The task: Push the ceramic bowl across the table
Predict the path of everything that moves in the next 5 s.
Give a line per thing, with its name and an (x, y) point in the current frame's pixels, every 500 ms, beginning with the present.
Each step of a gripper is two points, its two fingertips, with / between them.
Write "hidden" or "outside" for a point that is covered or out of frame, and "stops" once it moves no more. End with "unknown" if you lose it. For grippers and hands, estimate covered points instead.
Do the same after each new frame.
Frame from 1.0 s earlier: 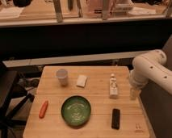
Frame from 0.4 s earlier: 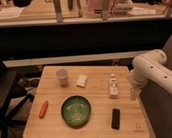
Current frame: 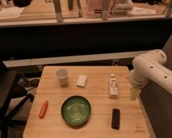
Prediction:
robot's right gripper: (133, 99)/(128, 80) (133, 99)/(128, 80) (133, 99)/(128, 80) (126, 103)/(120, 84) (120, 107)/(113, 88) (116, 111)/(108, 93) (114, 114)/(105, 95) (112, 115)/(103, 97) (111, 115)/(102, 98) (109, 113)/(102, 101) (106, 108)/(105, 105)

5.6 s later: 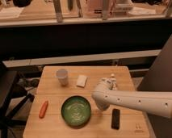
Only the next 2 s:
green ceramic bowl: (76, 111) (75, 111) (71, 112) (67, 113) (63, 113)
robot's right gripper: (102, 110)/(101, 108) (96, 111)/(95, 109) (91, 111)/(89, 109) (88, 111)/(86, 110) (84, 111)/(82, 110)

